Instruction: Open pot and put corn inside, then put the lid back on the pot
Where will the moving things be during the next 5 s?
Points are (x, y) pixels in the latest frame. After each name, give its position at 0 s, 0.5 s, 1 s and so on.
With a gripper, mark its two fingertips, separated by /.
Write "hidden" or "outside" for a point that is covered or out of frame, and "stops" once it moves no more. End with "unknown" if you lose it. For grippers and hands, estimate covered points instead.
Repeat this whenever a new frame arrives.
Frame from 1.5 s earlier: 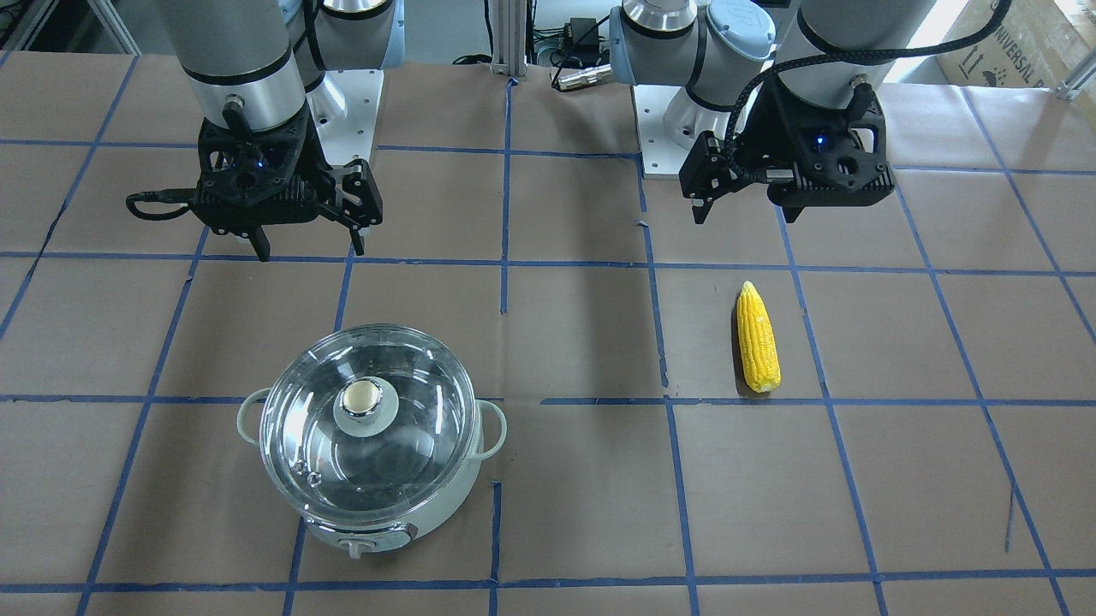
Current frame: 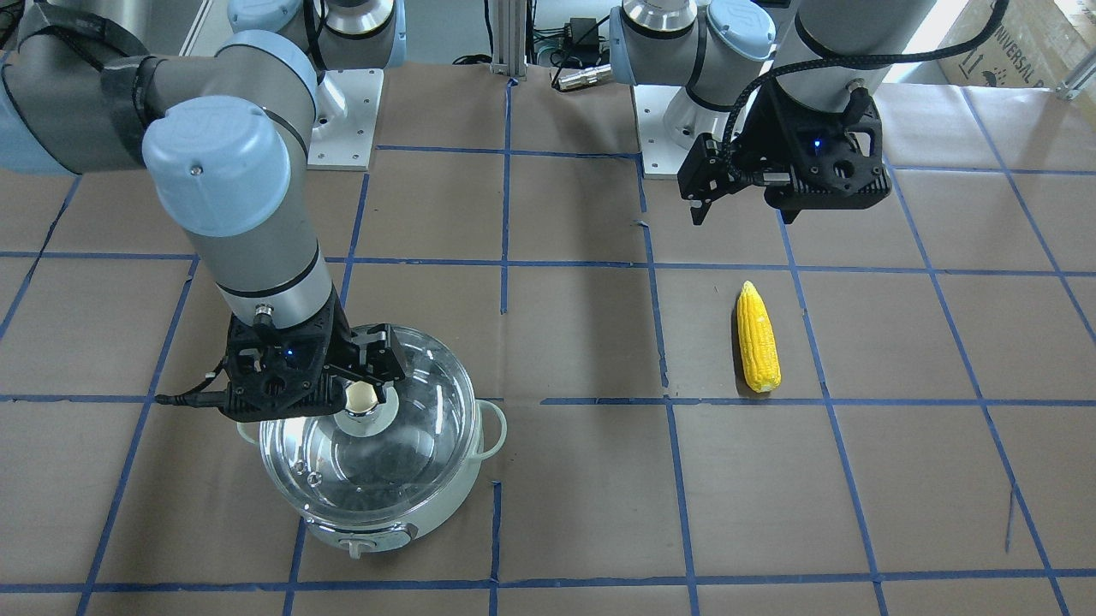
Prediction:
glass pot lid: (368, 423) (368, 423) (368, 423) (368, 423) (367, 419) (361, 391) (341, 329) (321, 267) (313, 232) (316, 224) (316, 220)
yellow corn cob: (757, 337) (757, 337) (757, 337) (757, 337) (757, 337) (757, 337) (757, 337) (757, 337) (750, 335) (737, 332) (682, 340)
robot's left gripper: (780, 219)/(699, 220) (778, 219)/(697, 220) (777, 219)/(696, 220) (776, 220)/(695, 220) (780, 220)/(698, 221) (778, 244)/(701, 239) (792, 304)/(727, 296) (798, 345)/(740, 336) (783, 358)/(732, 351) (758, 354)/(733, 351) (698, 350)/(679, 349)
robot's right gripper: (380, 396)/(295, 405) (388, 407)/(309, 416) (395, 404)/(321, 412) (388, 407)/(334, 413) (384, 407)/(341, 412) (380, 371)/(335, 376) (349, 273)/(301, 277) (332, 223)/(285, 226) (331, 209)/(285, 211) (335, 199)/(291, 201) (335, 198)/(291, 200)

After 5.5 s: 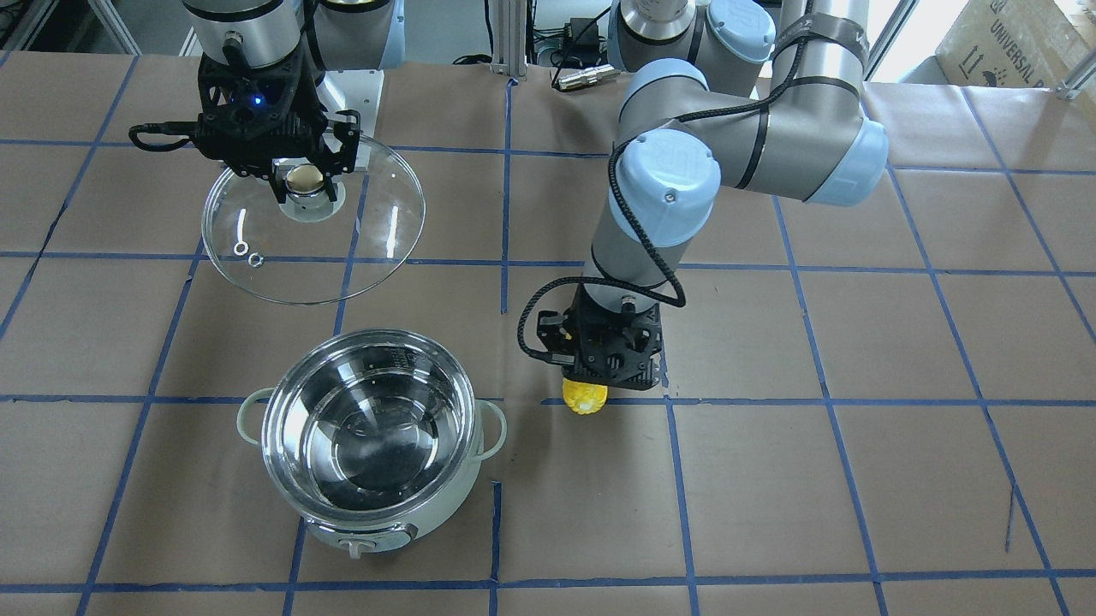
yellow corn cob: (587, 358) (509, 387) (431, 417) (386, 433) (375, 437) (363, 441) stops
robot's left gripper: (594, 372)/(573, 369) (486, 409)/(463, 405) (401, 454)/(377, 451) (399, 465)/(376, 462) (436, 454)/(371, 448) (530, 449)/(449, 437) (639, 397)/(554, 388) (739, 307)/(656, 301) (767, 276)/(687, 273) stops

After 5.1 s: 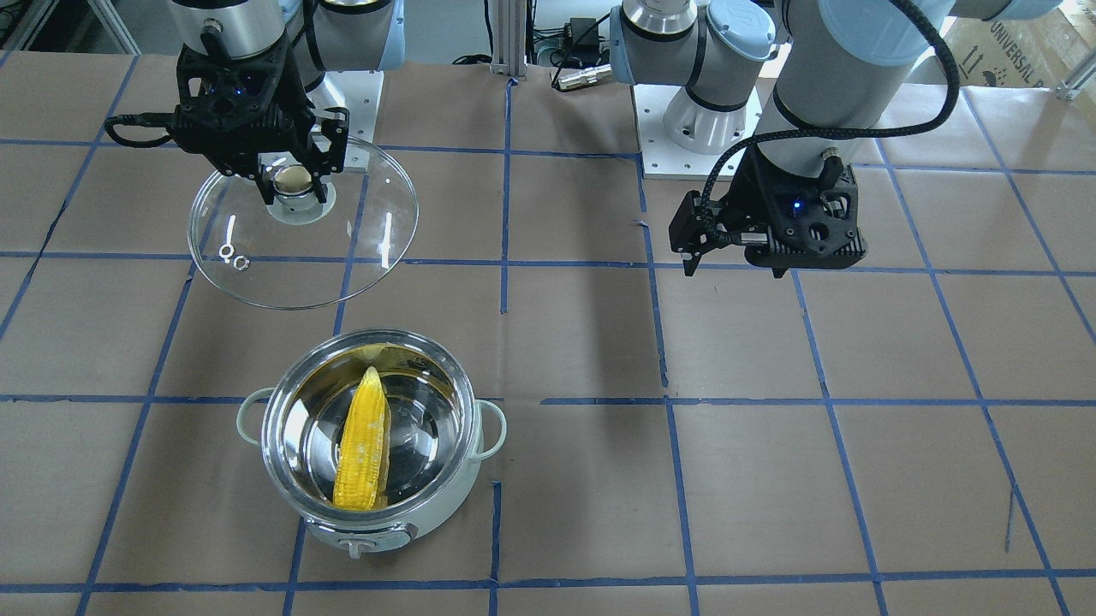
glass pot lid: (303, 224) (306, 244) (345, 338) (376, 416) (364, 410) (353, 404) (354, 408) (355, 411) stops
robot's left gripper: (771, 273)/(690, 271) (771, 272)/(690, 271) (775, 269)/(694, 268) (777, 268)/(695, 267) (777, 267)/(695, 266) (777, 269)/(695, 268) (778, 268)/(695, 267) (778, 270)/(695, 269) (779, 264)/(696, 263) (779, 256)/(696, 255) (775, 247)/(693, 246)
robot's right gripper: (321, 200)/(275, 202) (335, 261)/(288, 265) (385, 363)/(338, 370) (404, 406)/(360, 415) (394, 397)/(349, 407) (372, 387)/(327, 396) (366, 391)/(321, 400) (368, 397)/(324, 406) (373, 400)/(330, 409) stops

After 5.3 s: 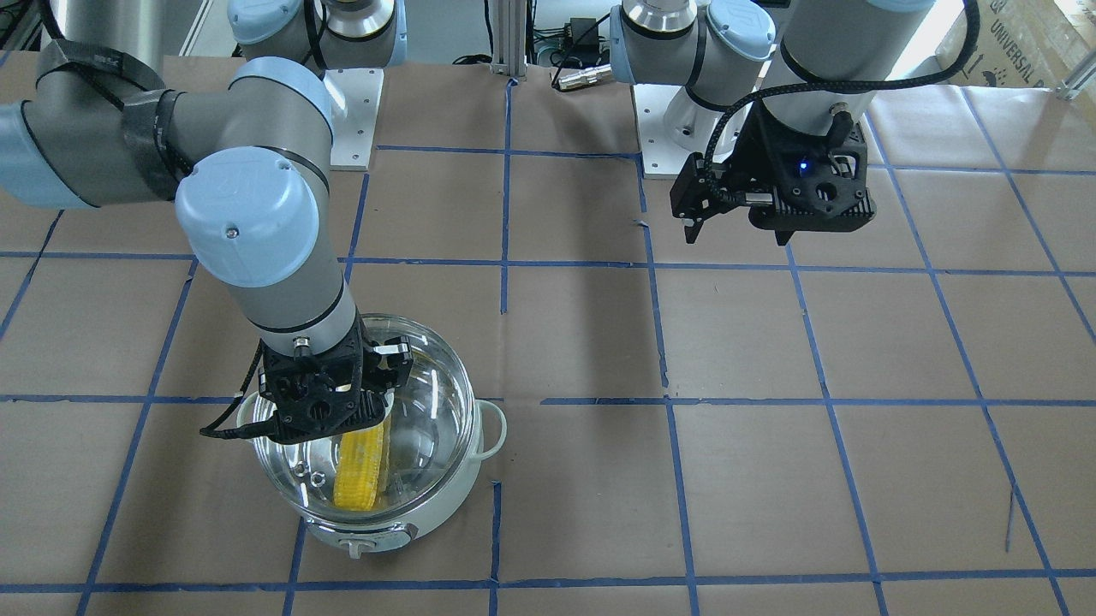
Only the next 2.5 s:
robot's right gripper: (382, 399)/(339, 409) (384, 400)/(341, 410) (387, 404)/(337, 415) (391, 393)/(304, 411) (344, 288)/(250, 301) (331, 253)/(239, 263)

